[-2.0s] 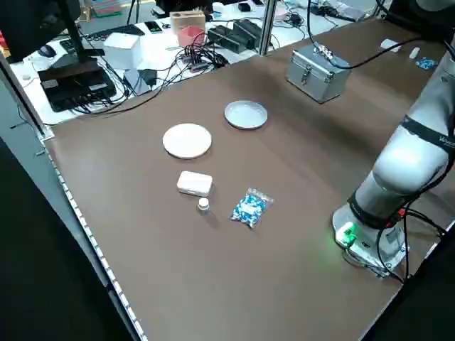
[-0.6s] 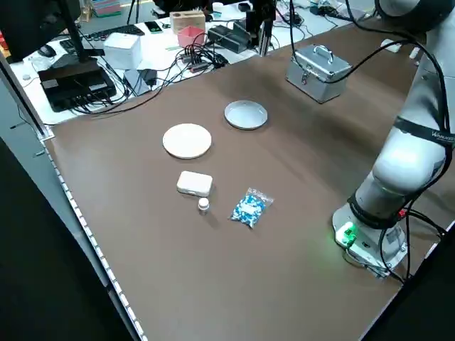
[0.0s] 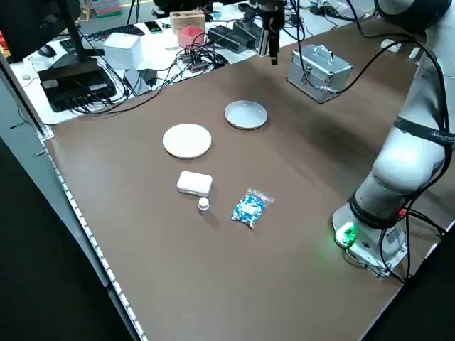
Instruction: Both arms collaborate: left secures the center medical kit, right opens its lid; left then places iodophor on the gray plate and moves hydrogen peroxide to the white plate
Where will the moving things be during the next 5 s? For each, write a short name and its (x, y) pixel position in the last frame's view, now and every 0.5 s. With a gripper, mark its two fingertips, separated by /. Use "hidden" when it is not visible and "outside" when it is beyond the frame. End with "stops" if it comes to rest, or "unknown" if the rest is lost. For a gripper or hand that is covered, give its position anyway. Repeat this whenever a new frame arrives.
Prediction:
black two-finger gripper: (274, 65)/(275, 59) (290, 74)/(295, 67) (302, 80)/(309, 73) (306, 84)/(314, 78) (310, 85)/(318, 78) (314, 84)/(321, 77) (315, 83)/(322, 76) (312, 81)/(318, 74) (308, 80)/(314, 73) stops

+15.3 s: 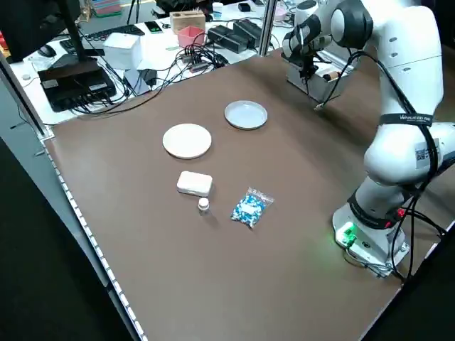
black two-finger gripper: (309, 79)/(316, 70) (309, 79)/(316, 69) (309, 76)/(316, 67) (313, 71)/(320, 62) (327, 68)/(335, 59) (341, 65)/(350, 55) (342, 68)/(352, 57) (340, 72)/(351, 61) (338, 73)/(351, 64) (336, 74)/(350, 67) (334, 74)/(349, 70)

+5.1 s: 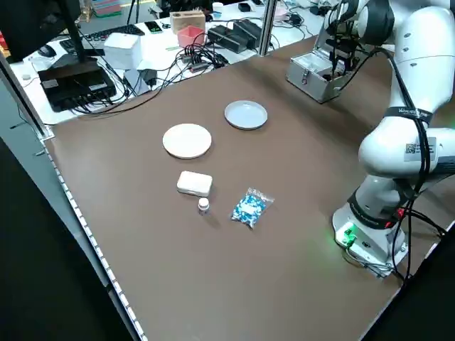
small brown bottle with dark cap: (332, 75) (332, 75) (332, 75) (332, 75) (332, 75) (325, 68) (311, 53) (297, 39) (279, 40) (260, 42) (243, 44)
black two-finger gripper: (333, 74)/(349, 71) (333, 74)/(348, 70) (333, 75)/(346, 71) (334, 77)/(343, 72) (334, 77)/(340, 72) (327, 70)/(332, 64) (315, 55)/(316, 48) (302, 41)/(299, 33) (283, 42)/(281, 35) (265, 44)/(262, 37) (248, 46)/(244, 39)

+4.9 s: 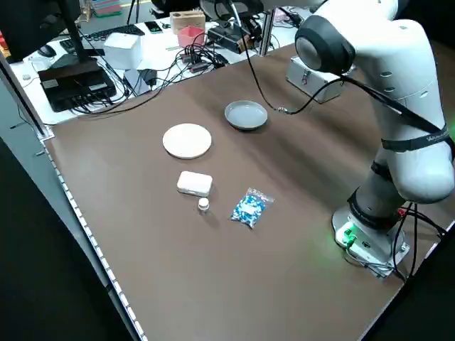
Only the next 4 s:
small brown bottle with dark cap: (244, 43) (235, 51) (230, 55) hidden hidden hidden hidden hidden hidden
black two-finger gripper: (250, 45)/(245, 38) (241, 52)/(236, 46) (229, 67)/(223, 60) (210, 92)/(204, 85) (202, 111)/(196, 105) (196, 129)/(190, 123) (194, 138)/(188, 131) (194, 142)/(188, 136) (193, 146)/(188, 140)

